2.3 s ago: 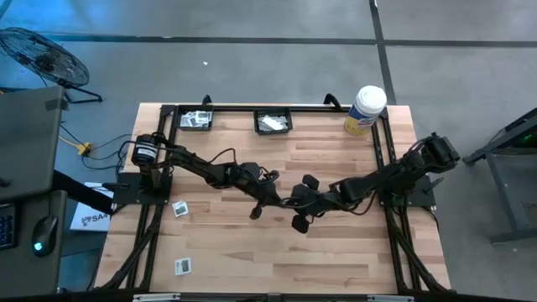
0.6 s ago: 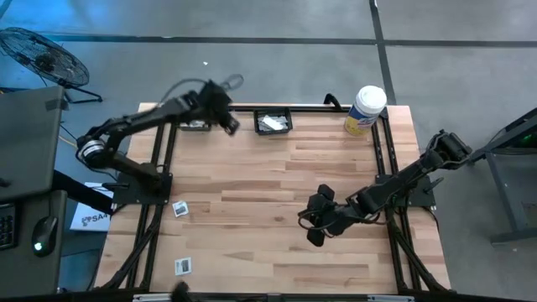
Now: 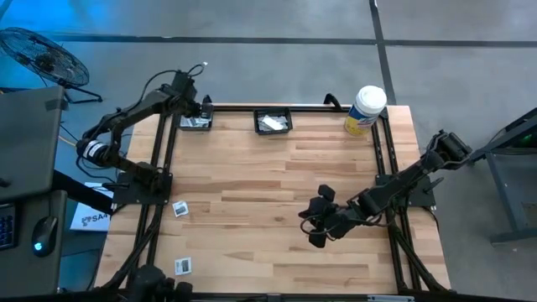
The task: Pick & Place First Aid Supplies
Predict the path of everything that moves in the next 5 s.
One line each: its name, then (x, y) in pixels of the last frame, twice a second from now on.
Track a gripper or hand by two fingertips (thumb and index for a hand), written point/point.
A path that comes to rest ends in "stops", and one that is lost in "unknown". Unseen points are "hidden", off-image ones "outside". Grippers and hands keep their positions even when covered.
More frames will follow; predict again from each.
robot's left gripper: (199, 112)/(199, 112) (200, 113)/(202, 113) (197, 108)/(203, 110) (190, 164)/(193, 169) (190, 188)/(190, 195) (180, 193)/(180, 200) (182, 191)/(181, 199) (183, 187)/(182, 199) (182, 190)/(182, 202) (176, 194)/(178, 206) (181, 199)/(182, 211)
robot's right gripper: (299, 215)/(299, 215) (300, 218)/(300, 217) (302, 222)/(302, 222) (302, 219)/(302, 219) (303, 223)/(303, 223) (303, 216)/(303, 216) (303, 225)/(304, 224) (310, 244)/(310, 244) stops

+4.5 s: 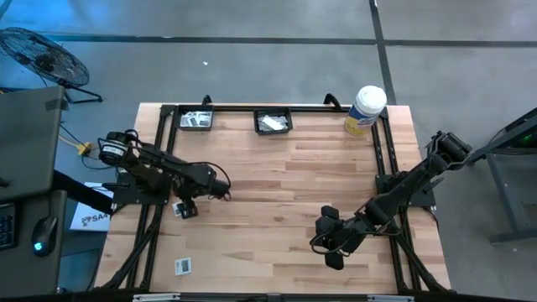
small white wipe packet: (180, 208) (182, 212) (209, 218) (209, 218) (209, 218) (210, 216) (210, 216) (211, 216) (210, 197) (208, 152) (204, 116)
robot's left gripper: (176, 194)/(178, 206) (181, 199)/(182, 211) (210, 202)/(207, 214) (222, 205)/(213, 215) (219, 210)/(215, 214) (218, 209)/(216, 210) (218, 208)/(214, 212) (217, 210)/(215, 212) (218, 207)/(218, 207) (212, 166)/(212, 166) (195, 115)/(195, 115)

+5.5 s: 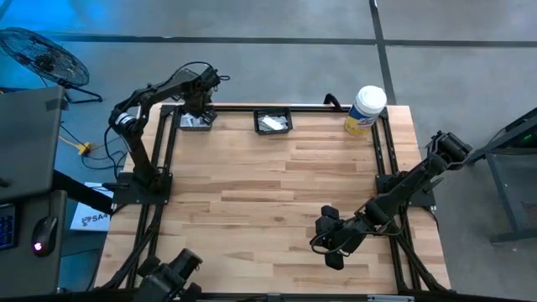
small white wipe packet: hidden hidden hidden (183, 266) (183, 266) (183, 266) (198, 255) (206, 249) hidden (206, 250) (205, 247)
robot's left gripper: (193, 116)/(193, 116) (193, 118)/(195, 119) (193, 119)/(197, 124) (192, 187)/(193, 194) (189, 247)/(186, 255) (178, 259)/(176, 267) (189, 257)/(186, 265) (219, 224)/(219, 231) (211, 253)/(210, 260) stops
robot's right gripper: (311, 245)/(311, 245) (311, 245)/(311, 245) (308, 244)/(308, 243) (302, 237)/(302, 237) (296, 227)/(297, 226) (296, 225)/(296, 225) (295, 220)/(295, 220) stops

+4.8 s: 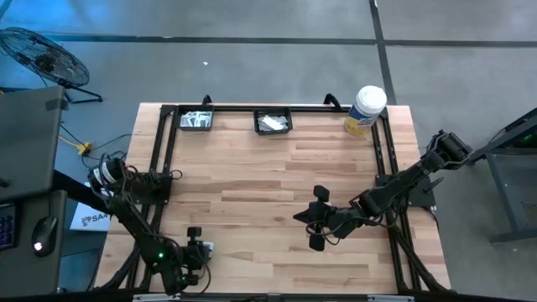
small white wipe packet: (206, 249) (205, 243) hidden hidden hidden hidden hidden (188, 119) stops
robot's left gripper: (210, 251)/(210, 257) (211, 250)/(211, 251) (215, 246)/(215, 246) (217, 221)/(217, 221) (218, 160)/(218, 160) (202, 111)/(202, 111) (192, 107)/(192, 107) (192, 110)/(196, 112) (212, 114)/(217, 118) (235, 136)/(238, 143) (240, 163)/(239, 171)
robot's right gripper: (293, 218)/(293, 218) (293, 218)/(293, 218) (293, 218)/(293, 218) (293, 218)/(293, 218) (292, 218)/(292, 218) (288, 233)/(288, 233) (288, 236)/(288, 236) (287, 240)/(287, 239) (285, 229)/(285, 229) (286, 227)/(286, 226) (285, 223)/(285, 223)

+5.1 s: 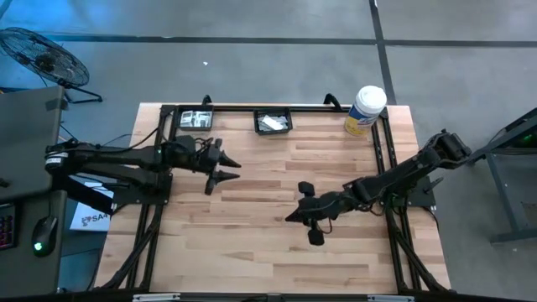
robot's left gripper: (241, 166)/(240, 175) (242, 165)/(241, 175) (242, 166)/(241, 175) (232, 163)/(232, 172) (222, 162)/(221, 171) (220, 162)/(220, 171) (217, 155)/(217, 164) (213, 153)/(214, 162) (211, 154)/(212, 163) (212, 166)/(211, 175) (213, 169)/(212, 178)
robot's right gripper: (285, 222)/(285, 222) (295, 220)/(295, 220) (299, 216)/(299, 216) (295, 205)/(295, 205) (315, 180)/(315, 180) (340, 167)/(340, 167) (339, 174)/(339, 174) (337, 180)/(337, 179) stops

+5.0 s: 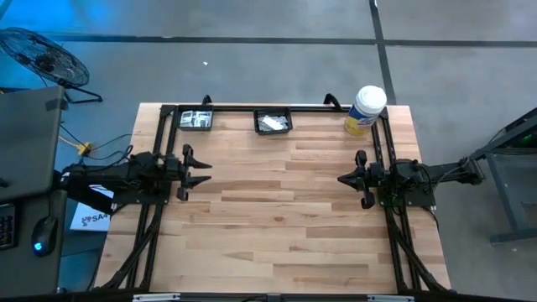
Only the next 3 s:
human hand: outside outside outside outside (22, 245)/(35, 247) (38, 224)/(52, 226) (29, 226)/(50, 229)

